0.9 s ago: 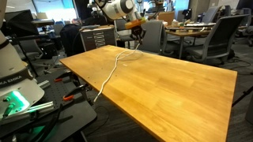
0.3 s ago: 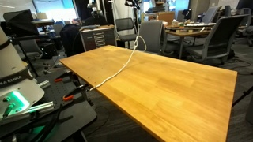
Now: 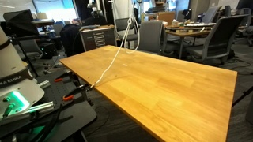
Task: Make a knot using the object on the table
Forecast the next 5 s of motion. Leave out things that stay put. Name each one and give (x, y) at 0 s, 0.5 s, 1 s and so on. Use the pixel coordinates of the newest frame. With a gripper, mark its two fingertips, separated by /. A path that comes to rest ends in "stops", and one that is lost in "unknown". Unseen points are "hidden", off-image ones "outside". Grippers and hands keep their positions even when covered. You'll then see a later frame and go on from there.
white rope with black tip: (123, 43) (131, 23) (122, 17) (130, 19) (138, 21) (146, 23) (150, 34) (153, 52) (154, 62) (154, 66) (154, 70)
gripper: outside outside outside outside outside outside outside (153, 1)/(152, 3) (152, 25)/(151, 26) (139, 46)/(138, 47) (125, 55)/(116, 55)

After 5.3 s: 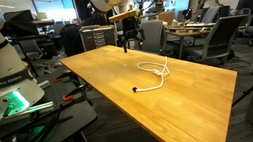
white rope with black tip: (155, 73) (155, 73) (155, 73) (155, 73) (155, 73) (155, 73) (155, 73) (155, 74) (155, 71) (156, 67) (156, 66)
gripper: (140, 50)/(127, 53) (146, 48)/(132, 50) (147, 46)/(133, 46) (160, 55)/(146, 57) (176, 51)/(163, 55) (176, 58)/(163, 60) (172, 63)/(163, 64) (164, 64)/(163, 64) (163, 64)/(162, 63) (167, 38)/(166, 39) (162, 10)/(161, 11)

